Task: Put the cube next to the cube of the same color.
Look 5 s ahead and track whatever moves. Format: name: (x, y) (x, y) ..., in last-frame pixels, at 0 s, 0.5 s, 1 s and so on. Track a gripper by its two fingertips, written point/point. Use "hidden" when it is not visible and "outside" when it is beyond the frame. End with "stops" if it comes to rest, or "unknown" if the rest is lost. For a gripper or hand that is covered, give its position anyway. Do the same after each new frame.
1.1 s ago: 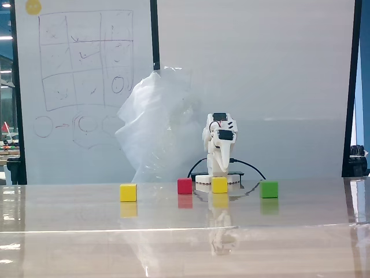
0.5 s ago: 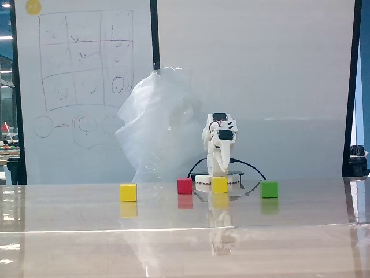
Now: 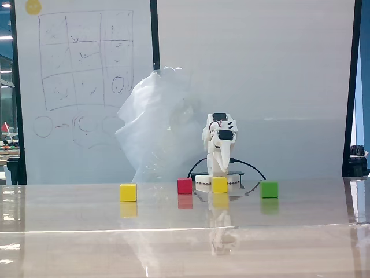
yellow cube: (220, 185) (220, 185) (220, 185) (220, 185) (220, 185) (220, 185) (220, 185) (220, 185) (220, 185) (205, 162) (191, 139)
gripper: (225, 170)/(224, 171) (225, 170)/(224, 171) (225, 170)/(224, 171) (225, 169)/(224, 169) (226, 161)/(224, 162) (226, 153)/(225, 155) (228, 166)/(223, 166) (217, 186)/(216, 184) (217, 192)/(216, 189) (200, 169)/(202, 167) (183, 145)/(187, 145)

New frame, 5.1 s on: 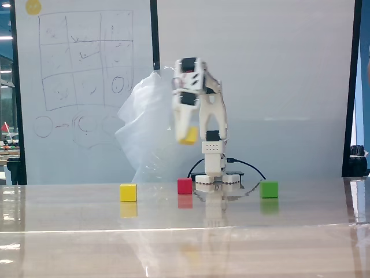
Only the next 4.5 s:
yellow cube: (188, 135) (172, 156) (156, 176) (148, 188) (146, 192) stops
gripper: (179, 140)/(184, 140) (163, 160)/(169, 160) (147, 181)/(154, 179) (142, 186)/(148, 187) (149, 166)/(153, 174) (174, 112)/(177, 129) (209, 150)/(210, 155) (216, 161)/(216, 163) (216, 165)/(216, 166) (216, 169)/(216, 170)

